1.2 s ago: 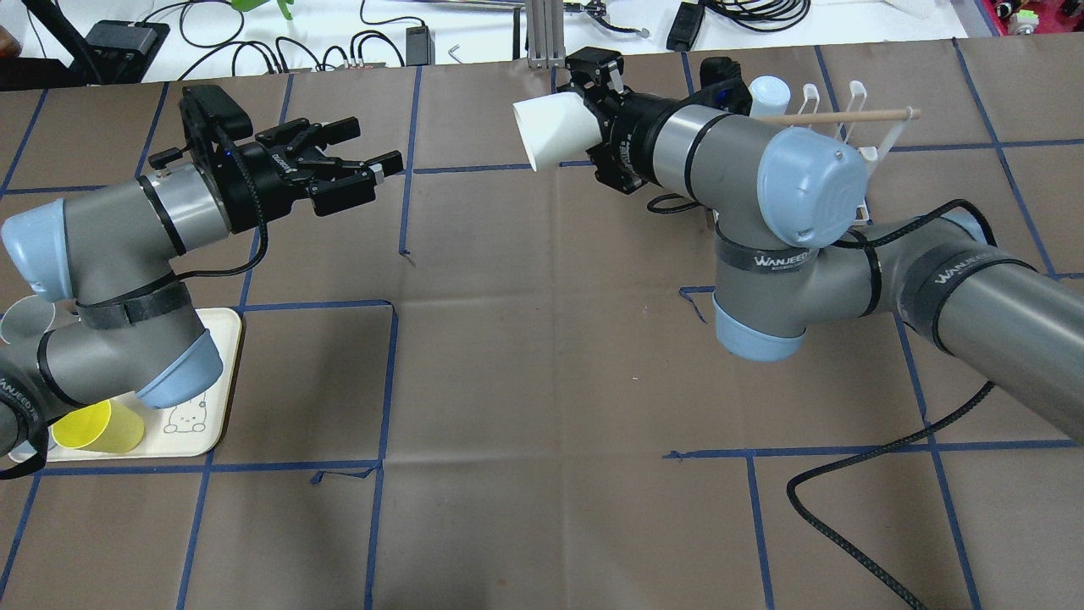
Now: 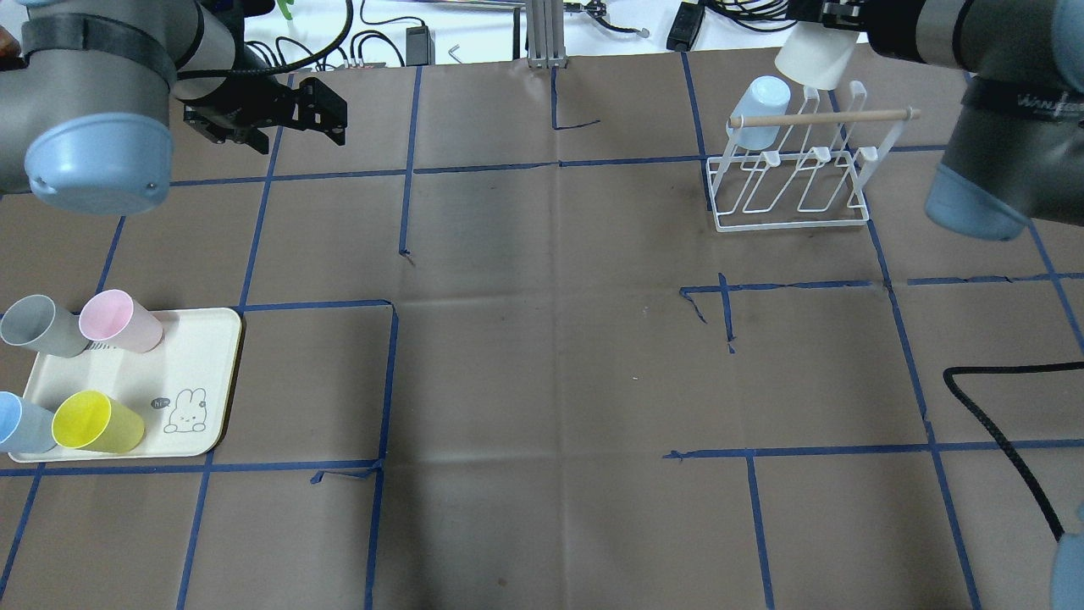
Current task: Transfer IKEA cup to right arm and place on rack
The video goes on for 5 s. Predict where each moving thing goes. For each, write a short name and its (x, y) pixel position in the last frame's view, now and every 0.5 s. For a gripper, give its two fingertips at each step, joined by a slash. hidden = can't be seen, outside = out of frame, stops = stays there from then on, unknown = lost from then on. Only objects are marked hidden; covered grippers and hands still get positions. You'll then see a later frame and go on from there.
white cup: (815, 54) (903, 31) (911, 31) (890, 50) (873, 70) (864, 82) (858, 95) (851, 108) (845, 110) stops
robot's left gripper: (269, 148)/(339, 139) (246, 198)/(327, 186) (241, 210)/(324, 201) (242, 195)/(325, 186) stops
robot's right gripper: (796, 4)/(835, 9) outside outside (861, 16)/(899, 7) (843, 38)/(879, 30) (837, 48)/(872, 41) (832, 54)/(868, 48) (828, 54)/(883, 47) (845, 28)/(904, 22) (858, 40)/(924, 38) (803, 84)/(879, 89)

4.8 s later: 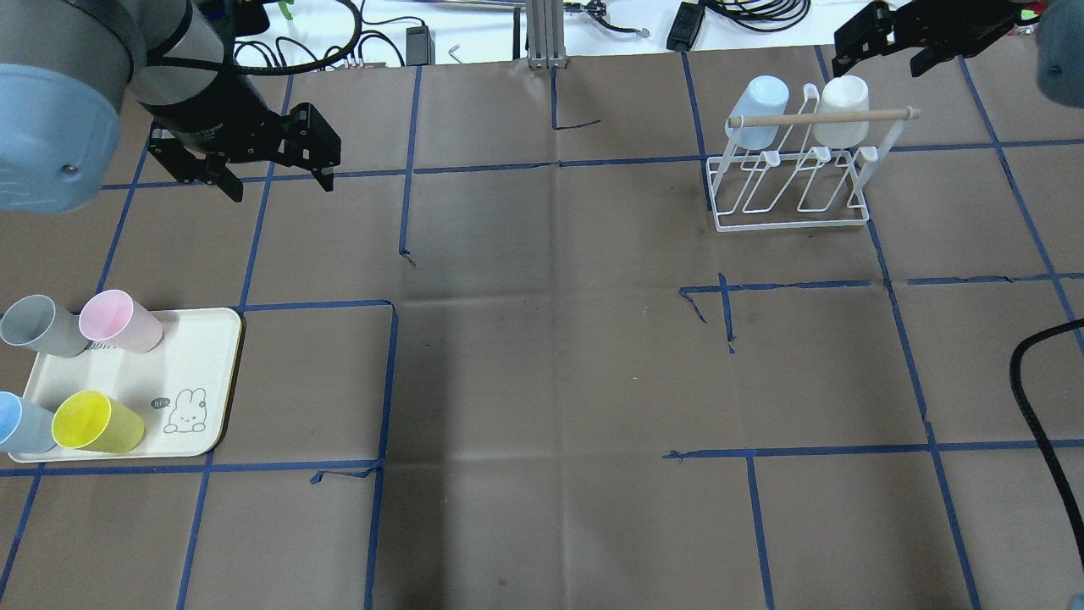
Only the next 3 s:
robot's right gripper: (837, 67)/(908, 67) (761, 107)/(840, 110) (763, 192)/(854, 190) (768, 205)/(863, 204) stops

